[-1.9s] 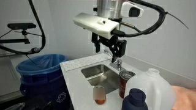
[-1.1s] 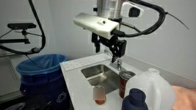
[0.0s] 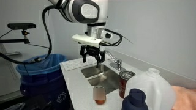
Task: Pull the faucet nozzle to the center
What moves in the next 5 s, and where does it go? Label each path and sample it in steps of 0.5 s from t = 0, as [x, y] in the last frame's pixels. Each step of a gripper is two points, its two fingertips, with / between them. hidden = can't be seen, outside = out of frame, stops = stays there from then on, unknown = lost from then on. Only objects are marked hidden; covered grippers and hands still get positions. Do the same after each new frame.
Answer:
gripper: [97, 67]/[85, 63] [94, 59]/[83, 57] [95, 58]/[83, 57] [98, 55]/[87, 54] [103, 50]/[94, 51] [105, 45]/[96, 46] [108, 48]/[100, 50] [108, 51]/[100, 52] [108, 53]/[101, 54] [109, 54]/[101, 54] [107, 55]/[98, 54]

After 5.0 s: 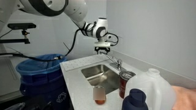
chrome faucet spout: [109, 57] [108, 59] [109, 60] [110, 61] stops
gripper: [107, 55]/[98, 54] [105, 56]/[97, 55] [105, 58]/[96, 57] [106, 59]/[97, 58] [104, 58]/[95, 56] [101, 49]/[92, 48] [103, 40]/[93, 41] [105, 33]/[94, 36] stops

